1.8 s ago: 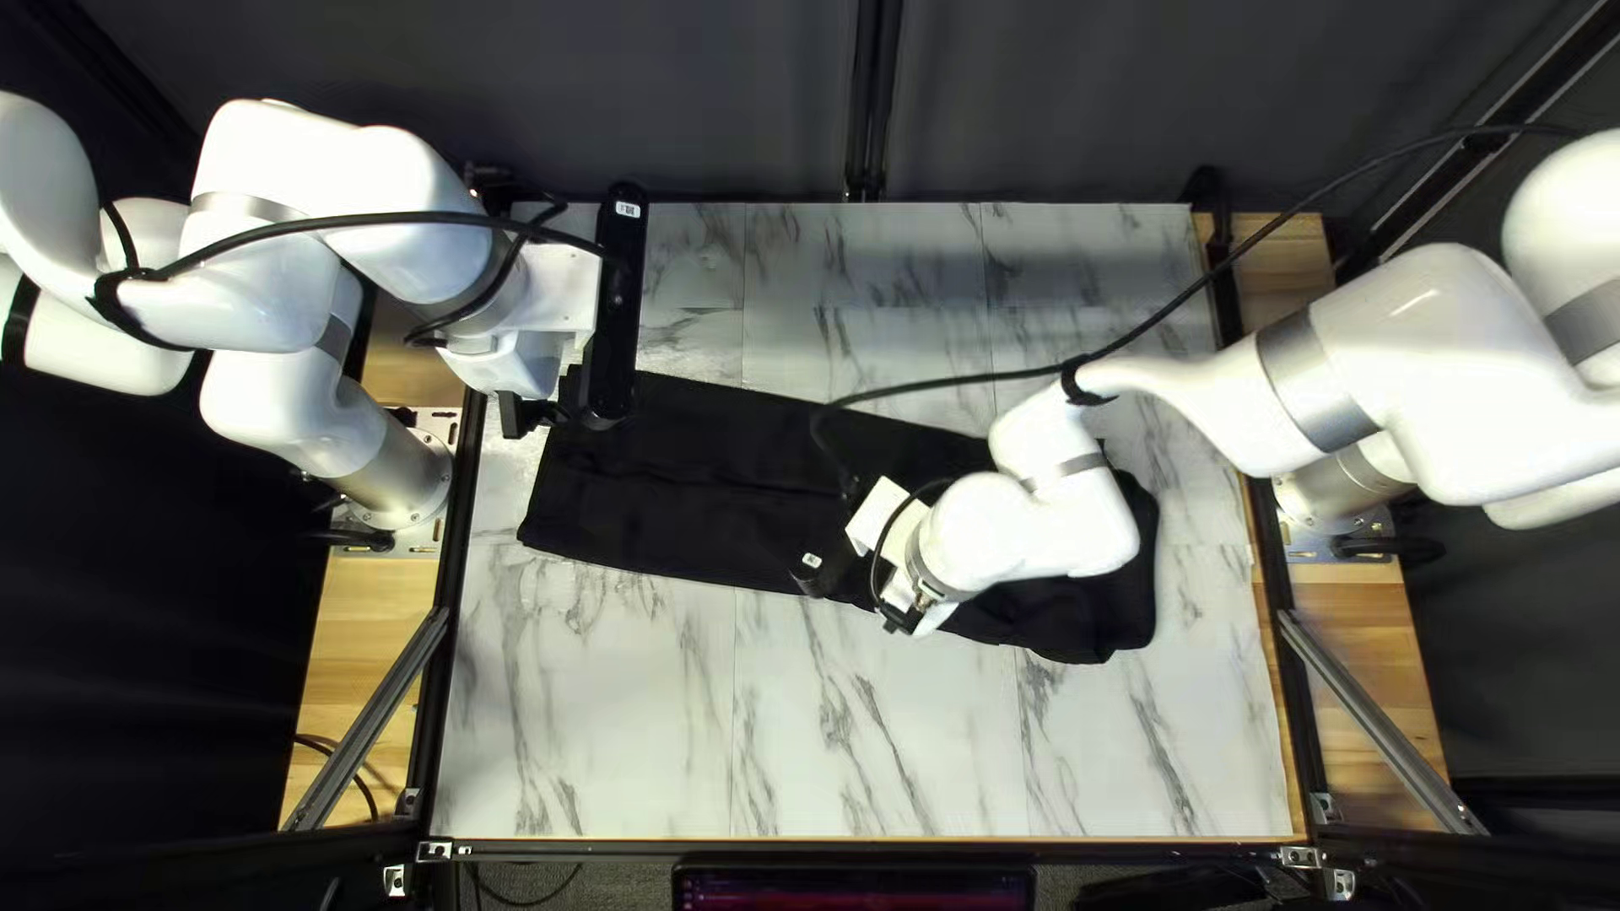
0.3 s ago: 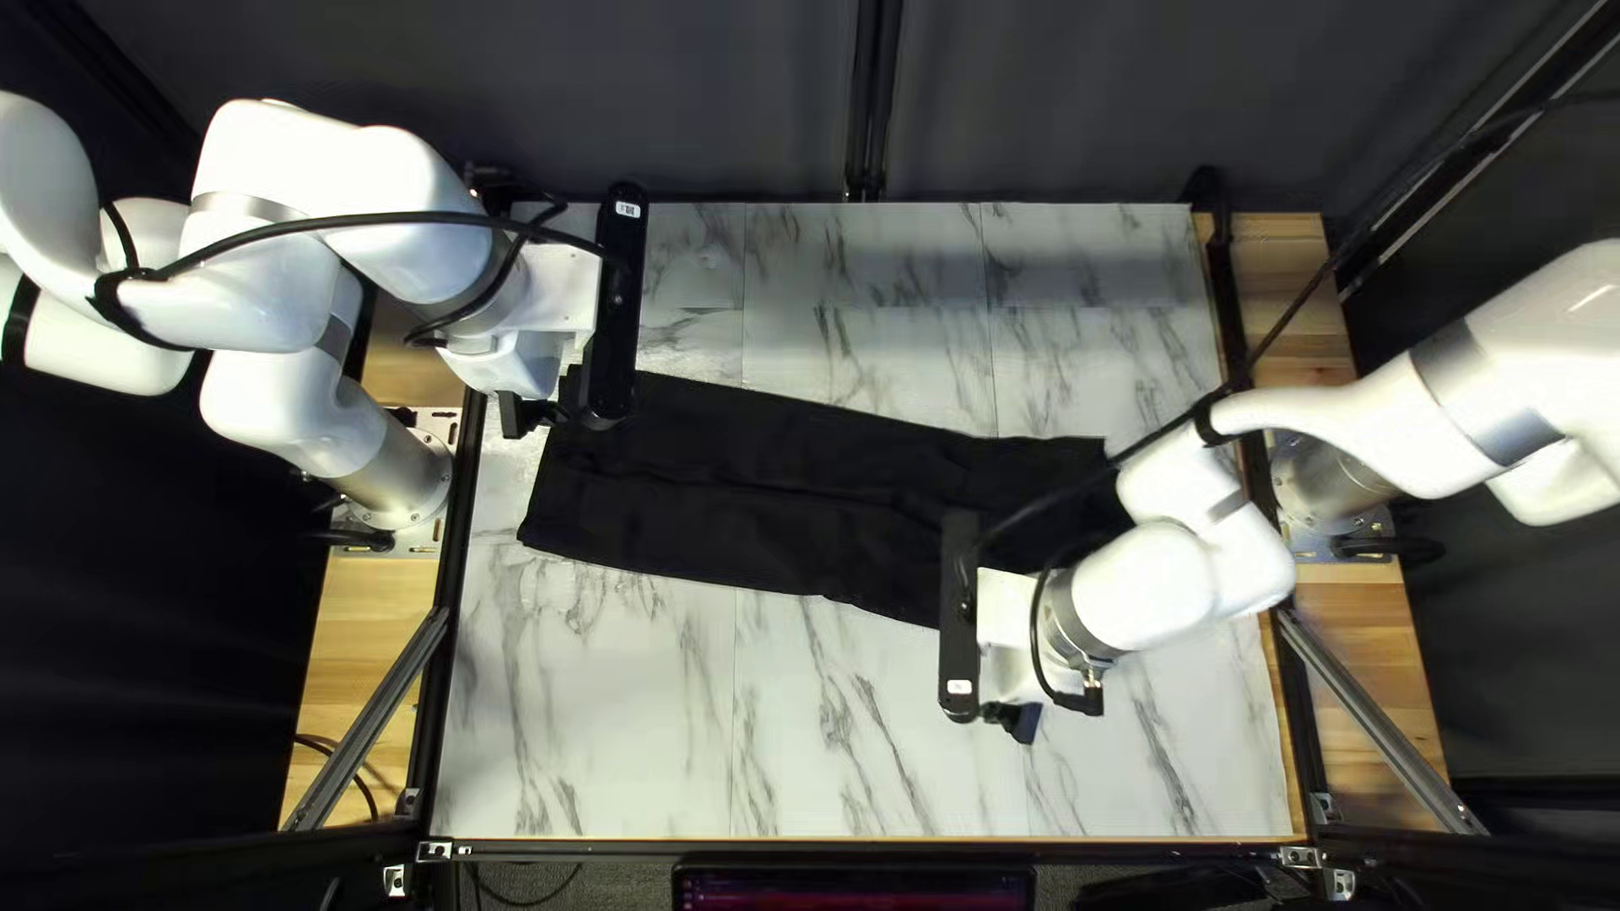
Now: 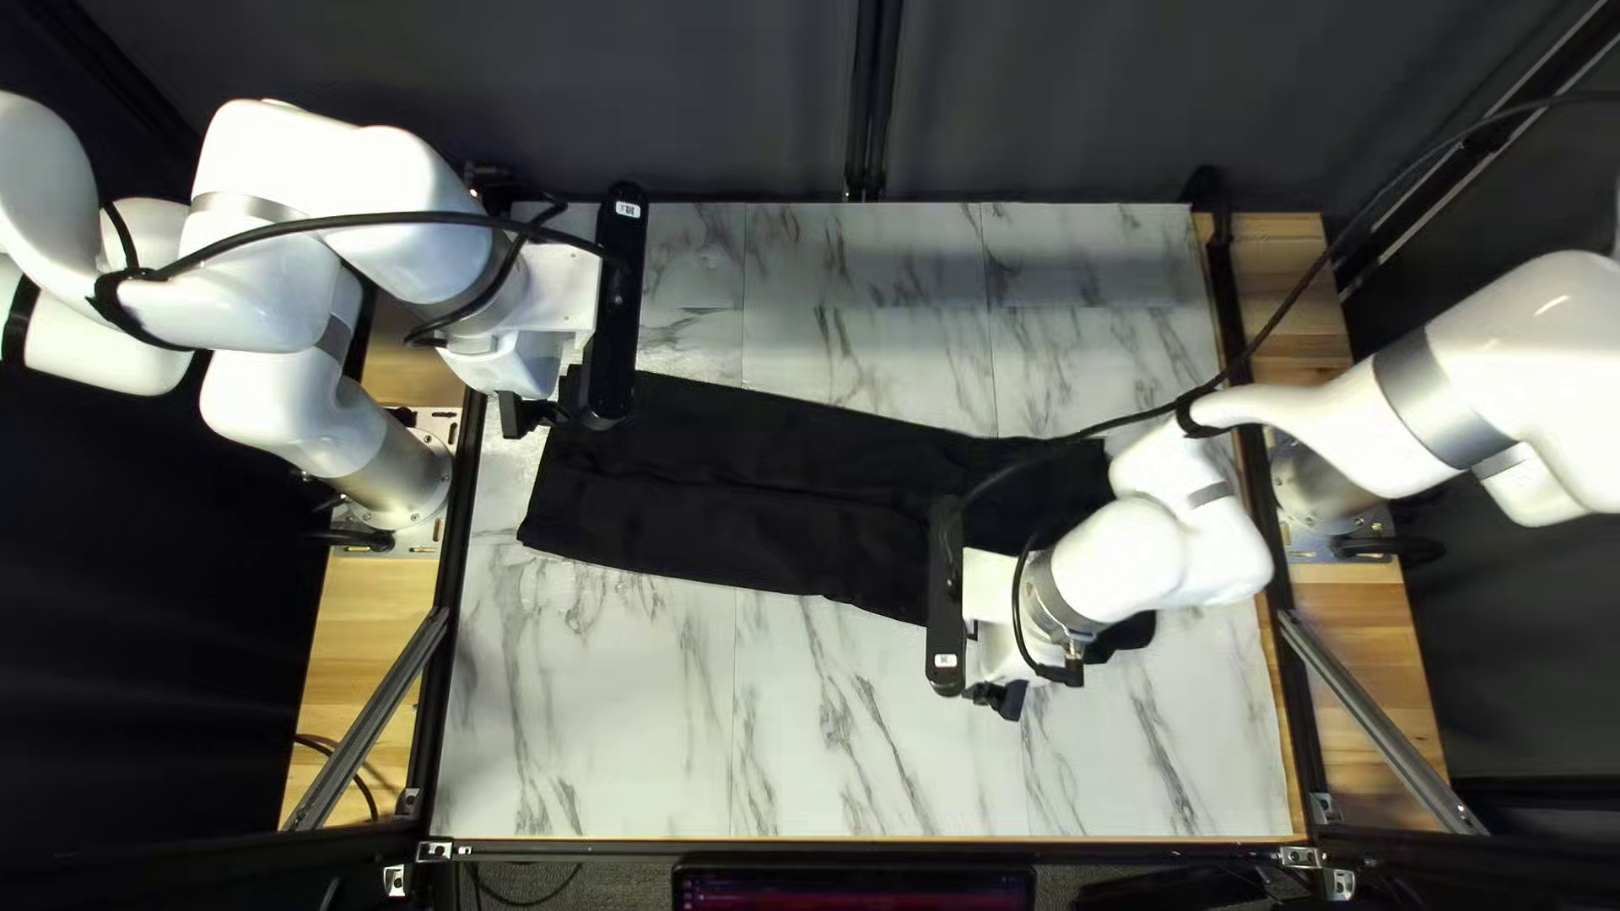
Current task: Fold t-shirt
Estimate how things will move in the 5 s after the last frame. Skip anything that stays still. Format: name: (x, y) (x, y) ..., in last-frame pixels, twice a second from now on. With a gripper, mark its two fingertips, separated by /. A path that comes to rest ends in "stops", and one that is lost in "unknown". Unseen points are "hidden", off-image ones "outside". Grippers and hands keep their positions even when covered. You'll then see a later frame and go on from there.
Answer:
right gripper: (982, 698)/(985, 628) (975, 677)/(980, 608) (964, 716)/(969, 645) (961, 709)/(967, 639) (954, 699)/(962, 631) (947, 717)/(953, 647) (954, 701)/(960, 633) (972, 649)/(980, 590) (984, 645)/(987, 615) (972, 647)/(974, 636) (964, 667)/(966, 656)

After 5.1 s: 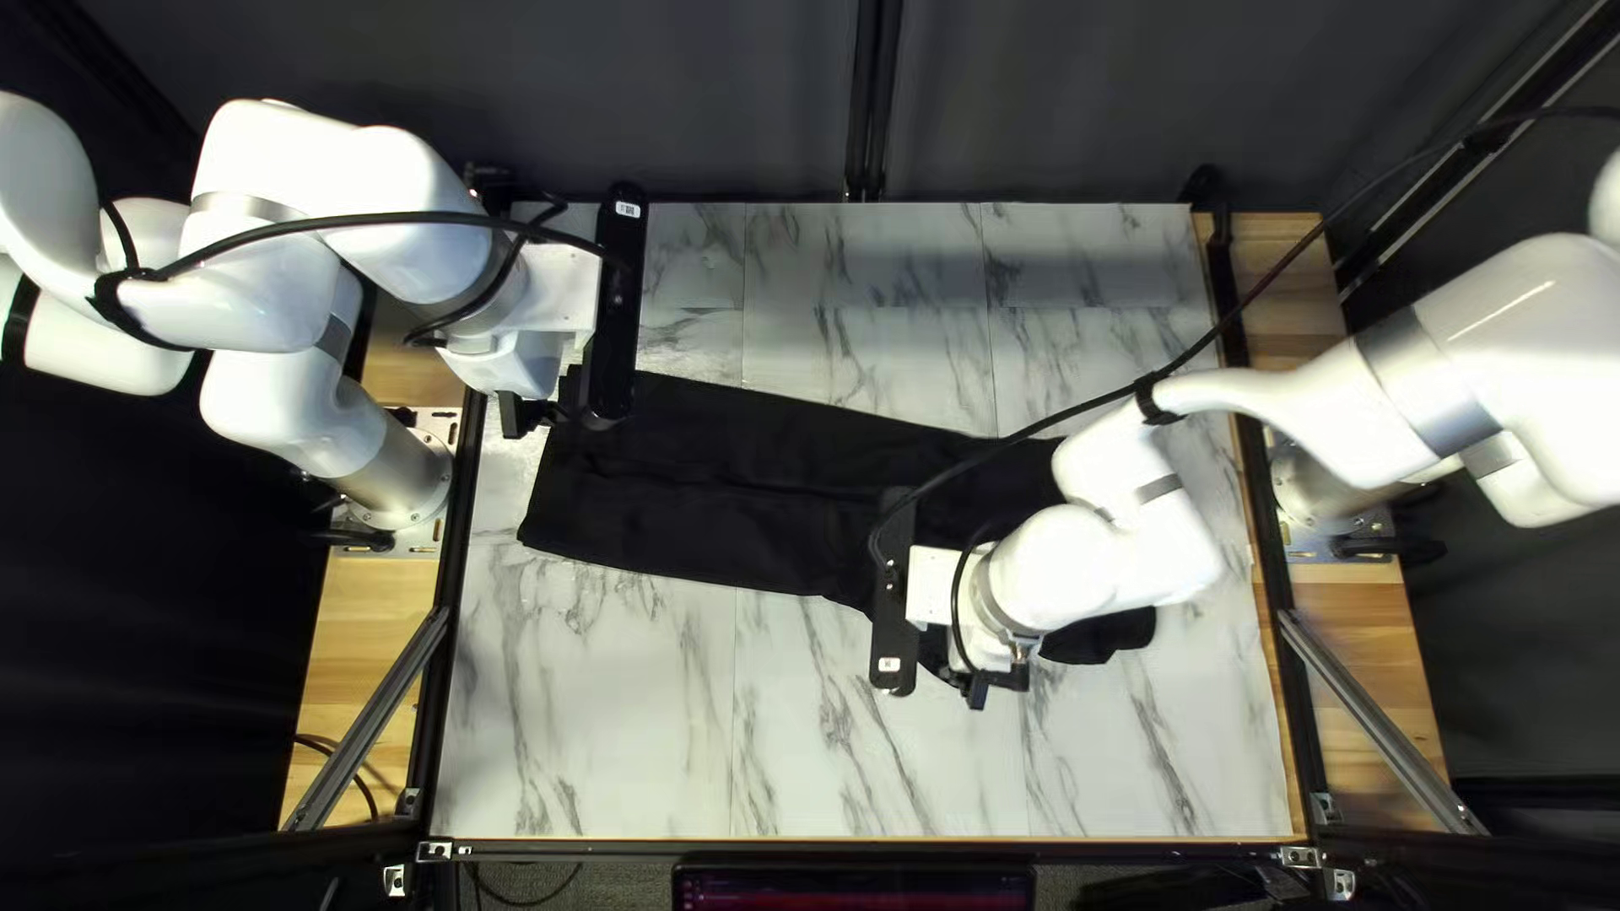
right gripper: (967, 666)/(969, 655) (967, 651)/(969, 641) (959, 669)/(961, 658) (968, 684)/(970, 674) (964, 702)/(967, 691) (964, 695)/(967, 685) (966, 684)/(969, 674) (962, 688)/(964, 678) (962, 708)/(975, 666) (964, 718)/(985, 655) (961, 727)/(984, 661)

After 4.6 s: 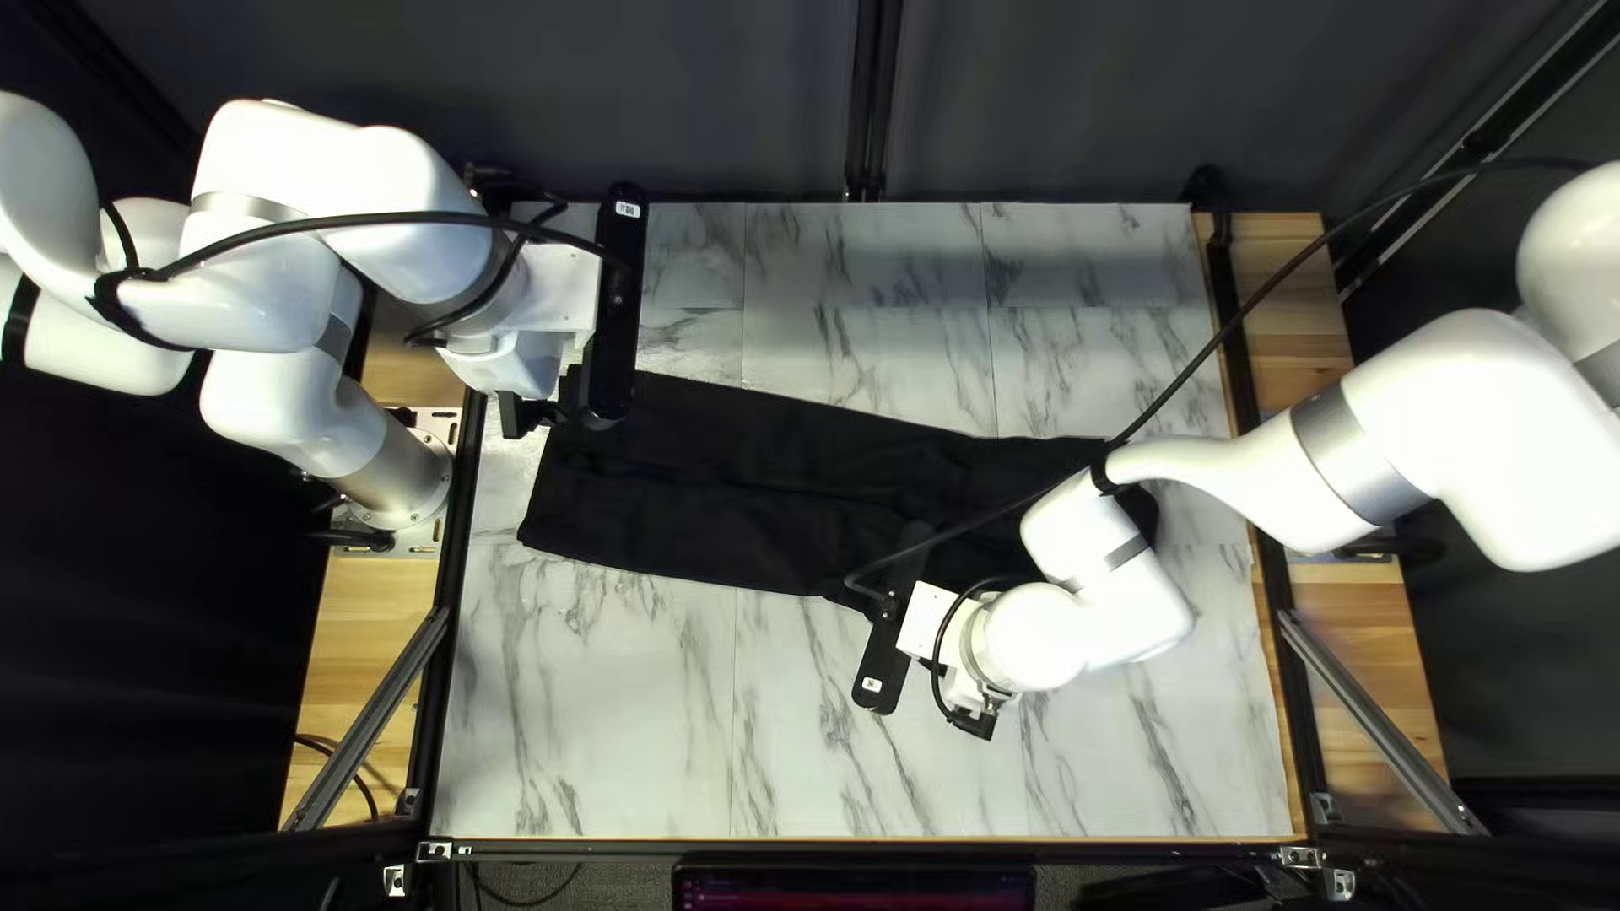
right gripper: (964, 719)/(987, 653) (960, 730)/(983, 664) (962, 737)/(985, 671) (984, 727)/(1008, 661) (1006, 717)/(1030, 651) (1058, 658)/(1077, 592) (1099, 631)/(1111, 566) (1107, 657)/(1112, 592) (1107, 666)/(1104, 601) stops

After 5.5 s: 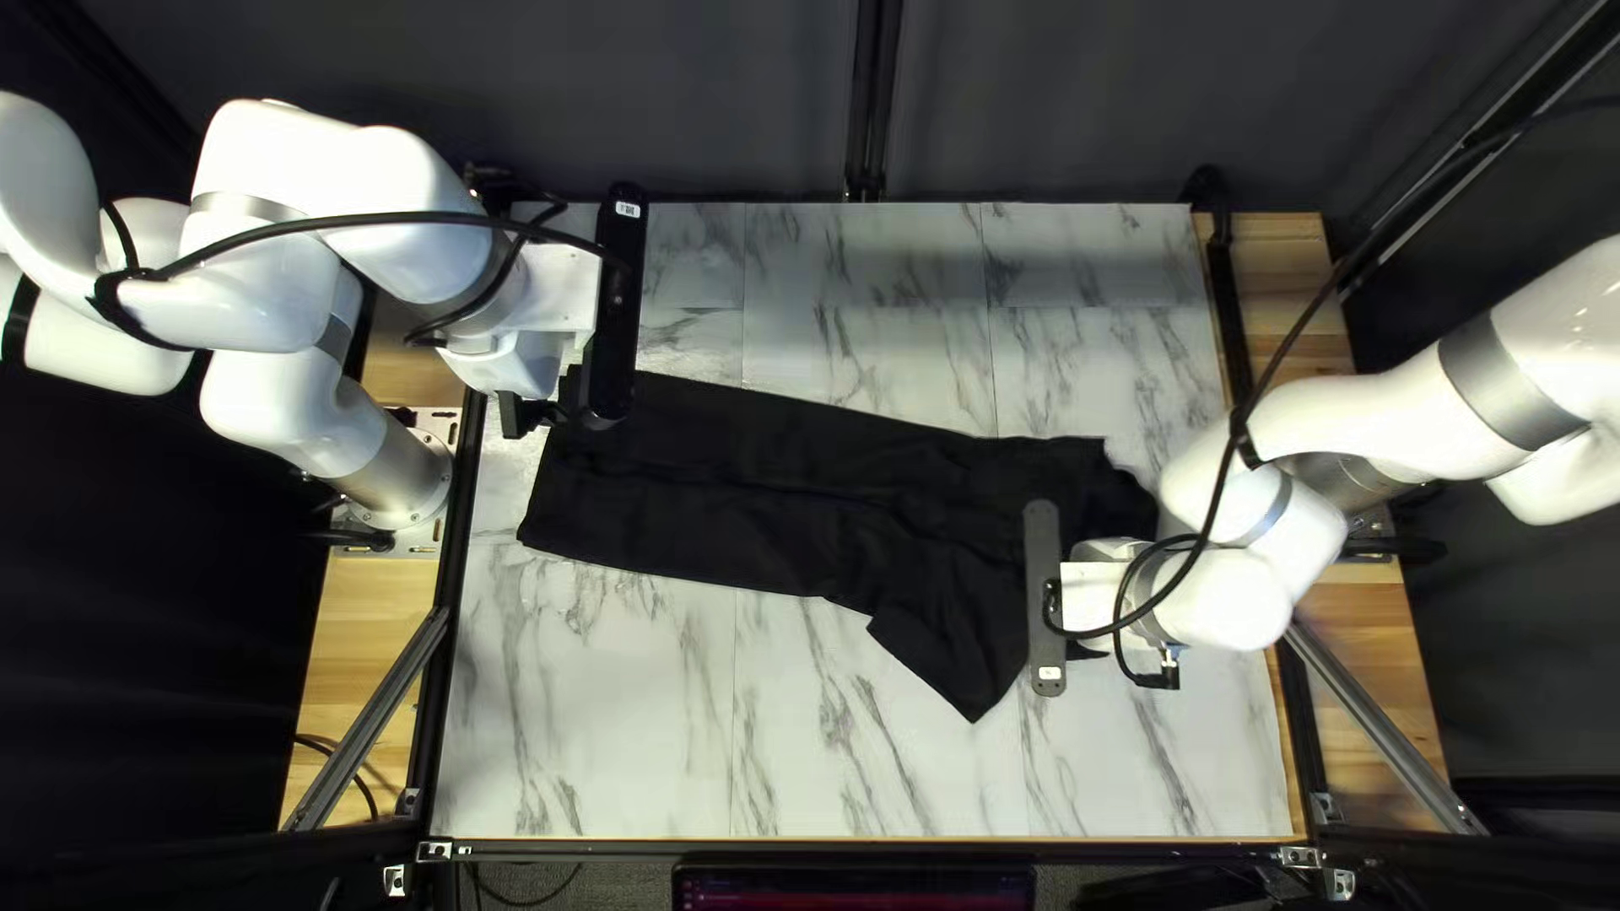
right gripper: (1091, 638)/(1091, 628) (1097, 634)/(1097, 623) (1087, 639)/(1087, 629) (1079, 629)/(1079, 619) (1076, 625)/(1076, 615) (1070, 627)/(1070, 616) (1059, 629)/(1059, 619) (1067, 623)/(1067, 613) (1067, 606)/(1067, 596) (1063, 592)/(1063, 582) (1063, 610)/(1070, 559)

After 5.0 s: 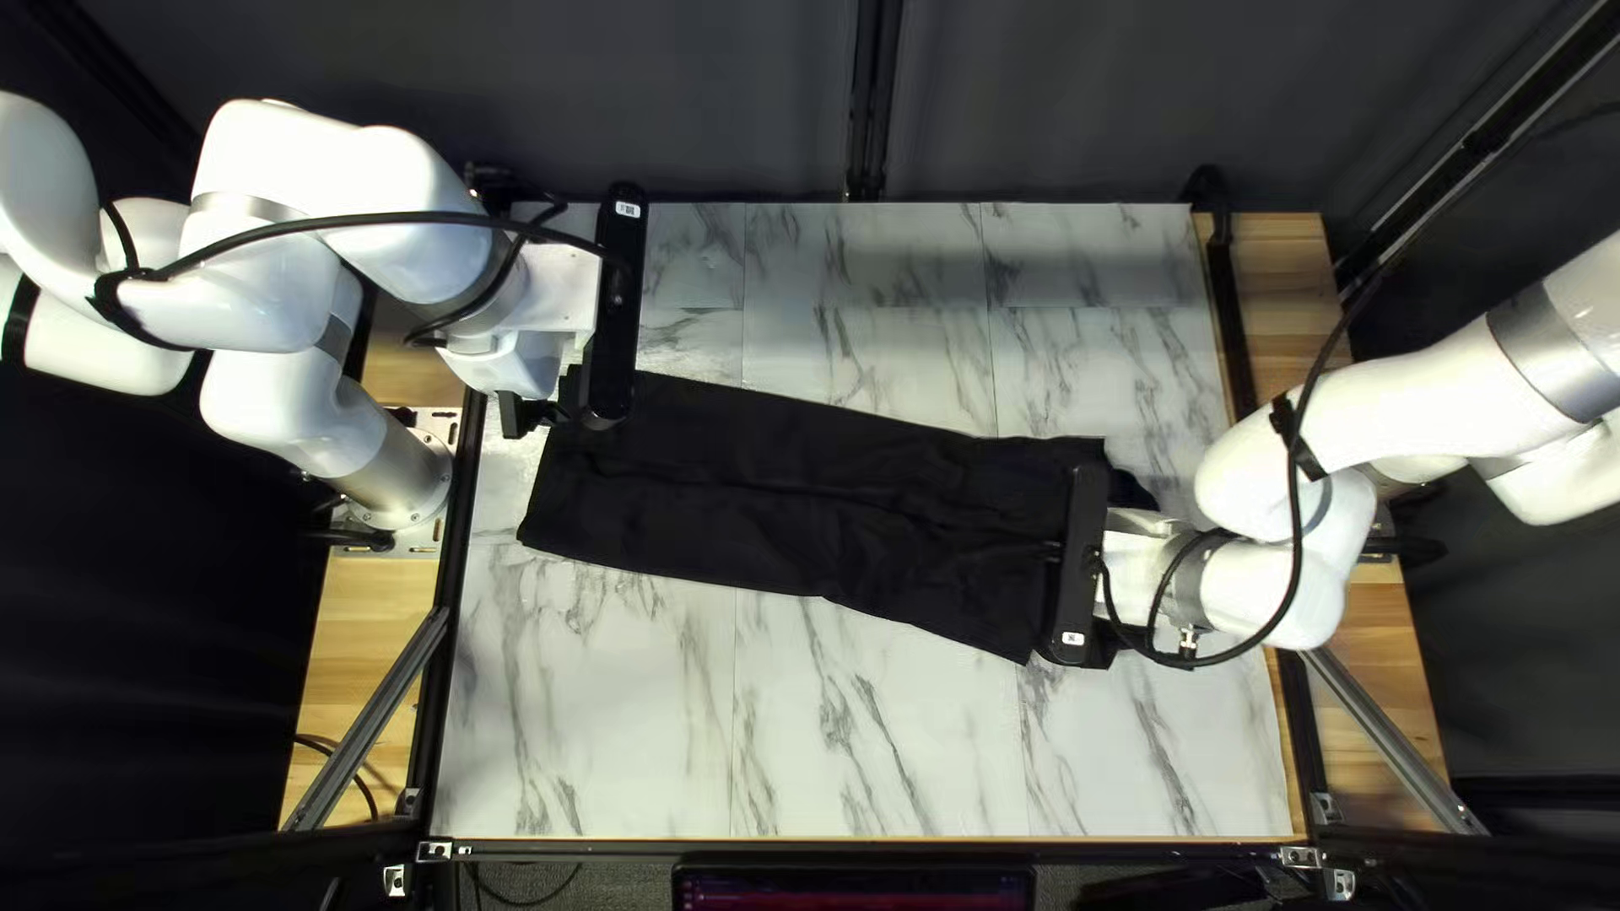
left gripper: (572, 385)/(559, 448) (572, 385)/(559, 448) (572, 385)/(559, 448) (572, 385)/(559, 448) (572, 385)/(559, 448) (576, 387)/(563, 450) (625, 407)/(608, 471) (796, 479)/(767, 542) (843, 501)/(809, 560) (865, 488)/(826, 543) (892, 488)/(851, 541)
right gripper: (1063, 612)/(1071, 557) (1058, 637)/(1076, 571) (1121, 612)/(1139, 541) (1227, 540)/(1234, 436) (1308, 479)/(1312, 356) (1342, 445)/(1354, 324) stops

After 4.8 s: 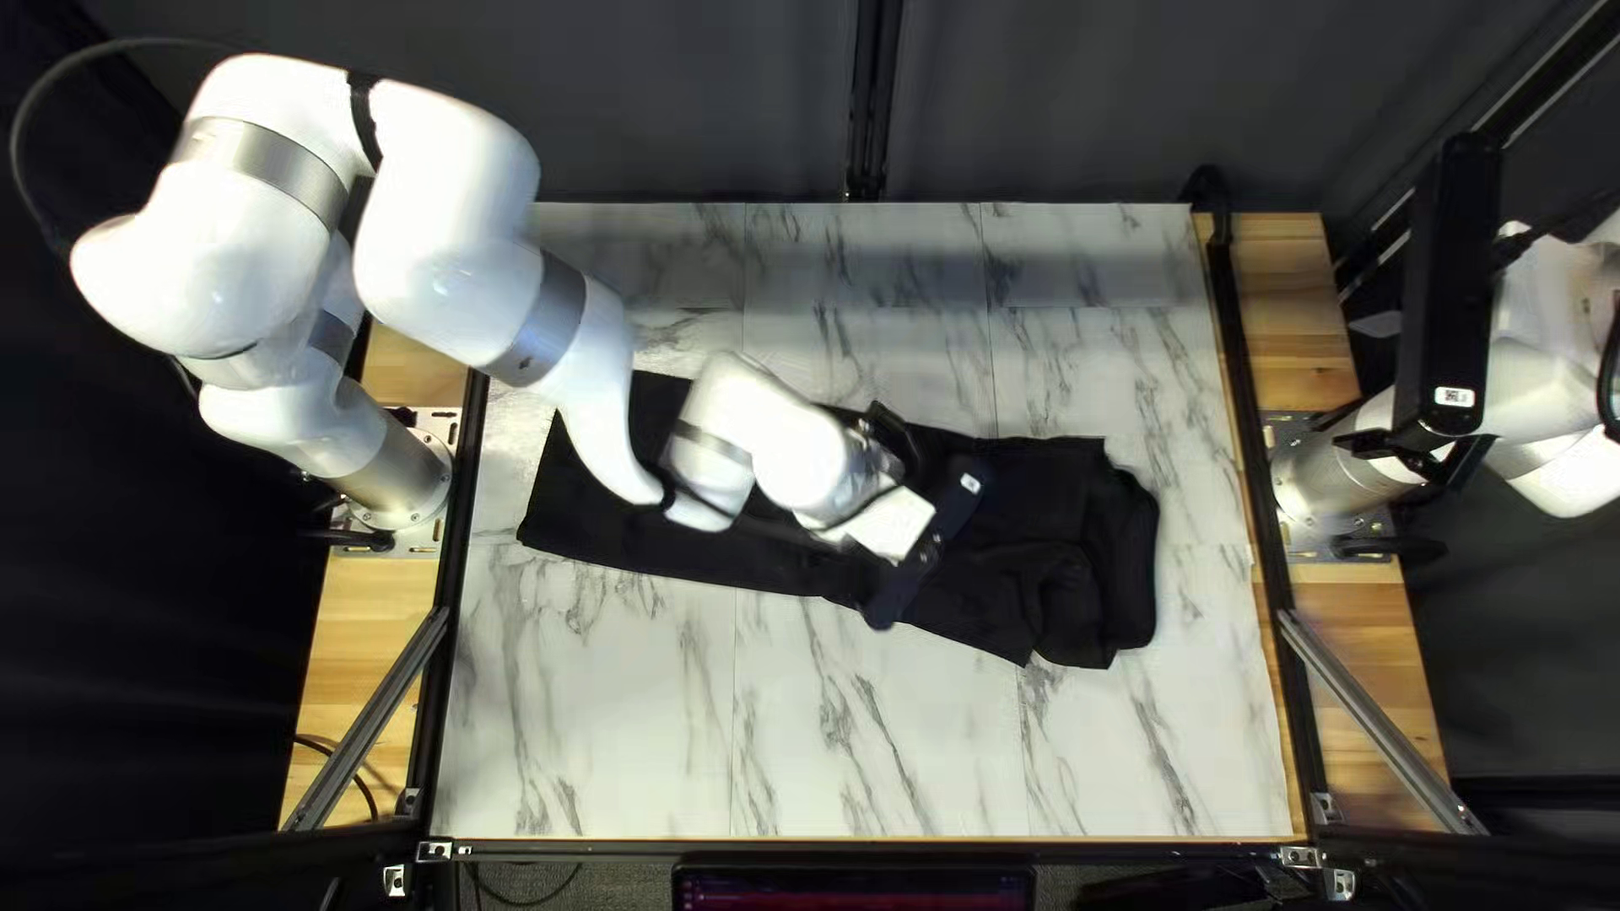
left gripper: (868, 488)/(828, 541) (939, 488)/(899, 539) (940, 486)/(900, 537) (941, 484)/(901, 534) (941, 477)/(900, 528) (940, 469)/(899, 520) (926, 488)/(910, 507) (932, 490)/(922, 502) (937, 487)/(929, 497) (926, 479)/(918, 489) (922, 480)/(915, 490)

